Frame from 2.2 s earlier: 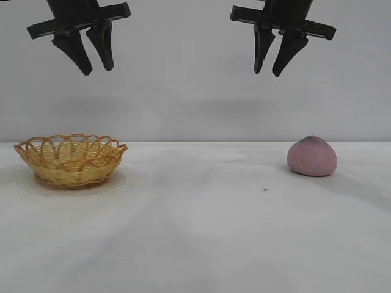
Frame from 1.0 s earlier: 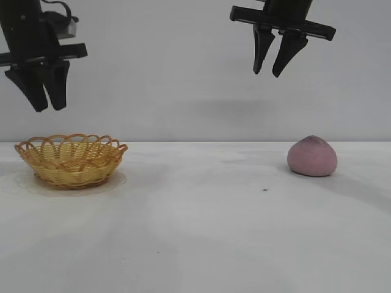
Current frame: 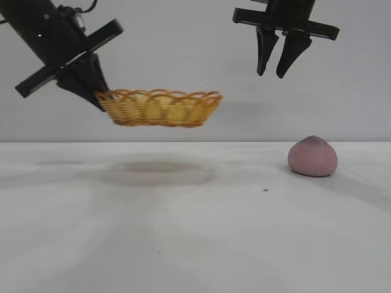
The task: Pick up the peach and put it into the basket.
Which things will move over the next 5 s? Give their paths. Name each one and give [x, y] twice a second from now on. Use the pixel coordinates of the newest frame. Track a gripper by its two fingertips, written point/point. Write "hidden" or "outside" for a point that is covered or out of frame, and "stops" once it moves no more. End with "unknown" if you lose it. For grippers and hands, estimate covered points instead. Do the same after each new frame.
yellow wicker basket: [159, 108] [170, 133] [182, 158] [188, 172] stops
pink peach: [312, 157] [312, 157] [312, 157] [312, 157] [312, 157] [312, 157] [312, 157] [312, 157] [312, 157] [312, 157] [295, 138]
left gripper: [105, 110]/[111, 101] [103, 136]/[124, 119] [102, 161]/[137, 138] [101, 175]/[145, 148] outside outside outside outside outside outside outside
right gripper: [260, 75]/[280, 78] [260, 75]/[280, 78] [259, 75]/[279, 78] [257, 74]/[277, 77] [254, 74]/[274, 77] [251, 73]/[271, 77] [251, 74]/[271, 78] [253, 76]/[273, 79] [283, 96]/[304, 97] [307, 120]/[325, 120] [292, 123]/[301, 123]

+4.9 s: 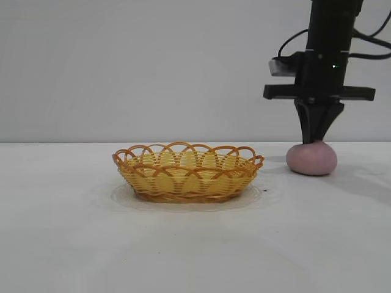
pink peach: [312, 157] [243, 83] [216, 123] [190, 162] stops
right gripper: [308, 144]/[316, 144] [245, 63]/[252, 62] [207, 93]/[231, 94] [178, 121]/[217, 124] [335, 106]/[376, 109] [349, 109]/[389, 113] outside outside outside outside outside

